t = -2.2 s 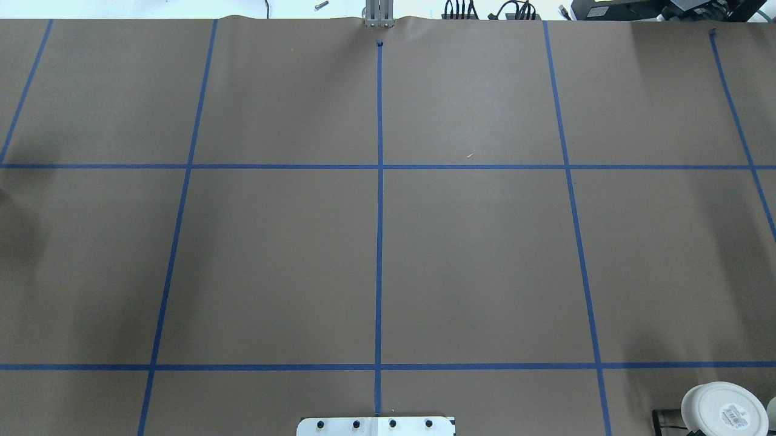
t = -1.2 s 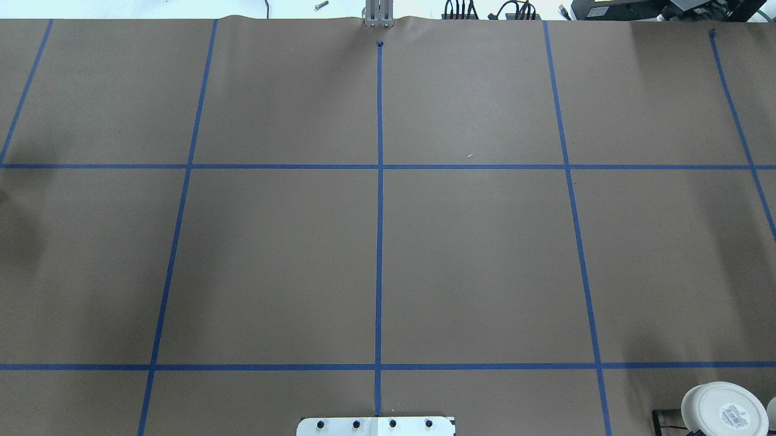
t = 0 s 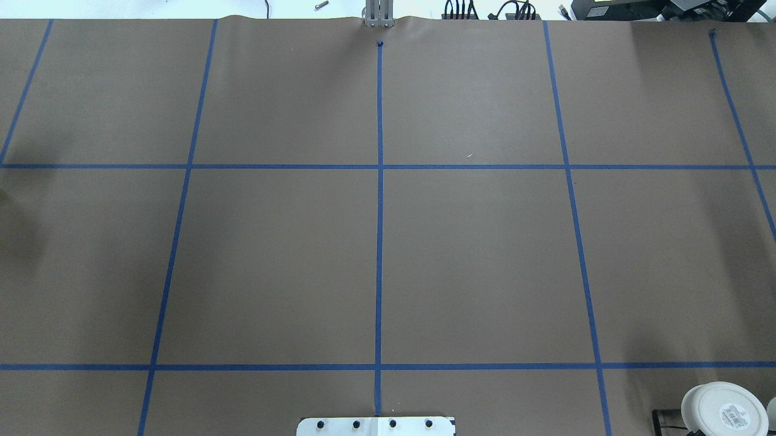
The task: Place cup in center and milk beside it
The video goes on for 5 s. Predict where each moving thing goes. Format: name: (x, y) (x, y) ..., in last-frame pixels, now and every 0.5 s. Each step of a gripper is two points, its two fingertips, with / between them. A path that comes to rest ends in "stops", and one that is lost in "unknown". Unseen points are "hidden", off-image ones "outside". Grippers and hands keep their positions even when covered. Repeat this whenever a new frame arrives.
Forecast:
white mug: hidden hidden hidden hidden hidden hidden (727, 134) (658, 152) (548, 181) (438, 197) (379, 212)
robot's right gripper: outside outside outside outside outside outside outside (647, 106)/(649, 108) (536, 140)/(537, 141) (435, 179)/(436, 181) (374, 192)/(374, 194)

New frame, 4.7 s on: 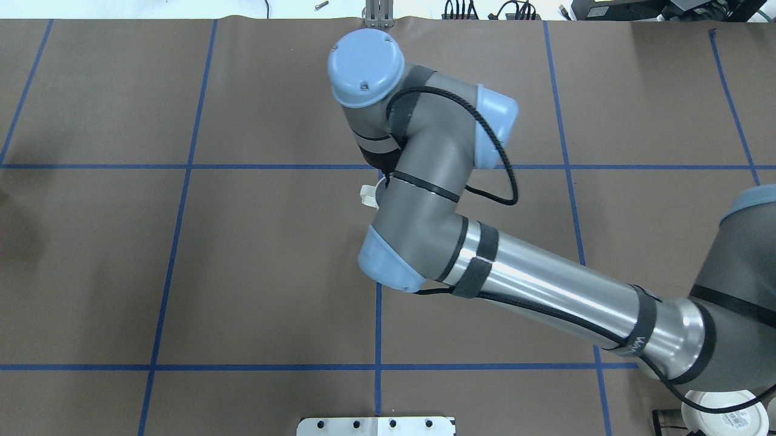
white mug: (393, 197) (369, 223) hidden (372, 241) stops
robot's right gripper: (398, 180)/(399, 182) (370, 205)/(370, 207) (372, 223)/(372, 226) (378, 188)/(385, 211) (464, 137)/(504, 173) (655, 102)/(719, 109) outside outside stops

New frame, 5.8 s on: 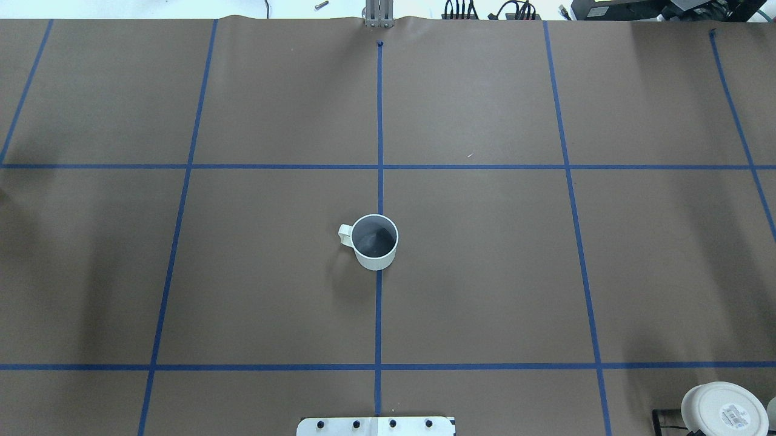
blue and white milk carton: hidden hidden hidden (3, 182) (24, 158) (107, 151) (207, 189) (286, 226) (309, 241) (312, 236) (313, 235)
robot's left gripper: outside outside outside outside outside (67, 126)/(92, 125) (174, 159)/(203, 156) (267, 207)/(297, 203) (286, 222)/(316, 218) (287, 228)/(319, 224) (269, 218)/(324, 212)

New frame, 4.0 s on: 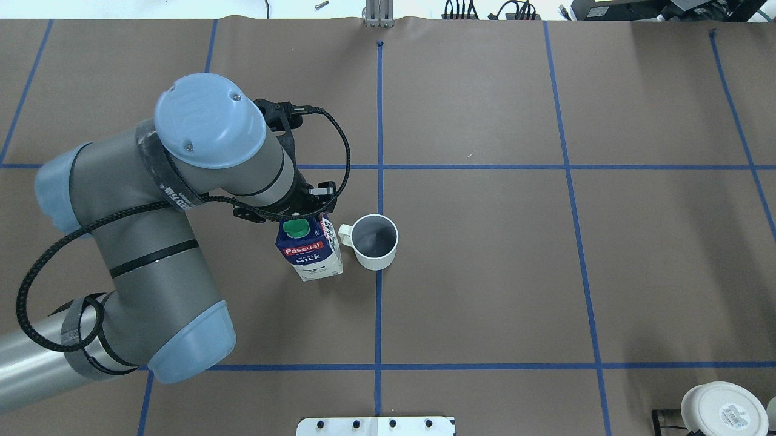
robot's left gripper: (287, 222)/(316, 218) (287, 228)/(319, 224) (268, 218)/(324, 211) (227, 172)/(286, 174) (73, 100)/(129, 117) outside outside outside outside outside outside

